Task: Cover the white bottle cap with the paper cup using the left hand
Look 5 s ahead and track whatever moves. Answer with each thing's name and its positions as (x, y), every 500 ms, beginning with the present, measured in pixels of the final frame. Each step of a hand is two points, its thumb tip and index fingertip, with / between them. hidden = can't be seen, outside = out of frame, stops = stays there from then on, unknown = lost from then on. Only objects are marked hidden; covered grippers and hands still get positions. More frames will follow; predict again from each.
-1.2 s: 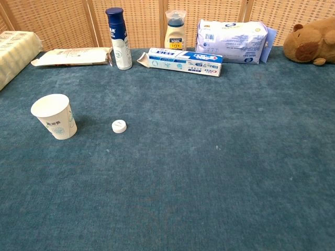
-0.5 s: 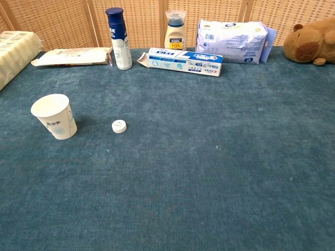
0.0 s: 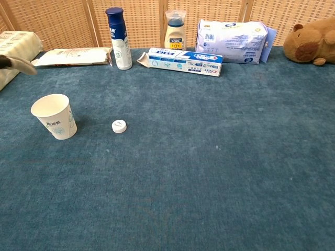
white paper cup: (55, 116) (55, 116) (55, 116) (56, 115) (66, 110) (72, 110) (66, 115) (58, 121) (58, 121) (56, 123) (51, 124)
left robot hand: (0, 109)/(36, 74) (43, 129)/(77, 93) (50, 125)/(77, 100) (52, 122)/(72, 104) (60, 114)/(73, 97) (66, 109)/(76, 90) (57, 109)/(74, 86) (42, 108)/(70, 79) (50, 126)/(79, 98) (59, 136)/(82, 112) (59, 135)/(77, 116)

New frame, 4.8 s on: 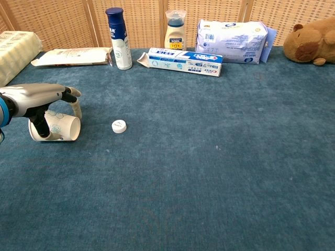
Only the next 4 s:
white paper cup: (54, 126) (57, 115) (79, 99) (107, 93) (122, 97) (128, 104) (126, 111) (108, 119) (110, 119)
left robot hand: (61, 137)/(80, 119) (65, 122)/(81, 102) (86, 101)/(97, 79) (112, 92)/(119, 70) (127, 95)/(133, 73) (133, 103)/(138, 81) (130, 111)/(138, 87) (108, 106)/(117, 75) (68, 95)/(84, 56)

